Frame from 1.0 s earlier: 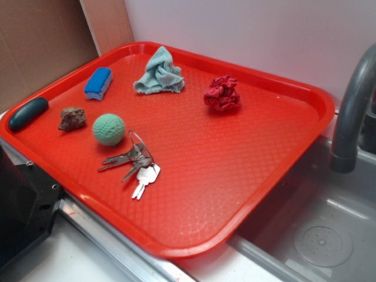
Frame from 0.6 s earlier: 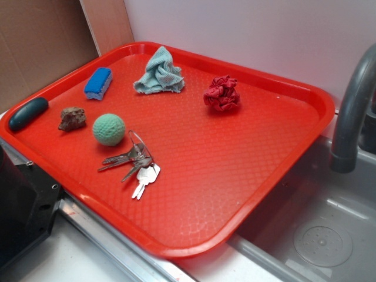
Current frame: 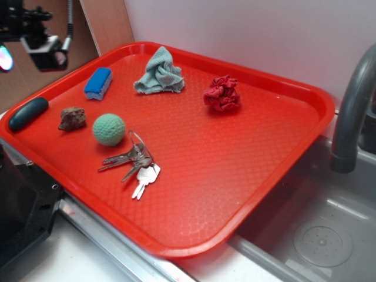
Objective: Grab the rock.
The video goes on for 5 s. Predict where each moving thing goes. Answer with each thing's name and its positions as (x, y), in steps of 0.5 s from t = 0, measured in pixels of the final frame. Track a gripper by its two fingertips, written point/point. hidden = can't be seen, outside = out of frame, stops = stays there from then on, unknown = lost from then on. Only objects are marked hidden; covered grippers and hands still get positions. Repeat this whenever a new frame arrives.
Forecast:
brown rock: (72, 119) (72, 119) (72, 119) hidden hidden (135, 85) hidden hidden hidden (137, 84) (137, 84)
green dimpled ball: (109, 130) (109, 130) (109, 135) (114, 144) (107, 135) (65, 129) (54, 122) (50, 116) (46, 110) stops
keys on a ring: (136, 164) (136, 164) (136, 165) (136, 165) (133, 169) (128, 177) stops
light blue cloth: (160, 74) (160, 74) (160, 74) (160, 74) (162, 74) (165, 72) (166, 72) stops
robot's right gripper: (13, 72)/(55, 74) (60, 89)/(99, 89) (75, 129)/(113, 128) (79, 156)/(103, 156) (126, 139)/(151, 145) (91, 89)/(121, 92) (93, 87)/(125, 92) (121, 80)/(150, 92) (131, 94)/(153, 108) (125, 83)/(147, 96) (130, 68)/(150, 79)

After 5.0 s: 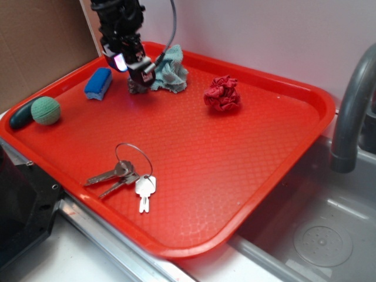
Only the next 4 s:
brown rock: (137, 84) (135, 82) (112, 98) (112, 98) (112, 98) (112, 98) (112, 98) (111, 85) (110, 65)
blue sponge: (98, 83) (98, 83) (98, 83) (98, 83) (98, 83) (98, 83) (98, 83) (104, 77) (113, 66)
robot's right gripper: (130, 68)/(150, 79) (144, 82)/(162, 94) (134, 67)/(147, 73) outside/(131, 0) (77, 42)/(104, 46) (89, 73)/(121, 79) (108, 94)/(139, 102) (117, 103)/(141, 111) (115, 76)/(138, 82)

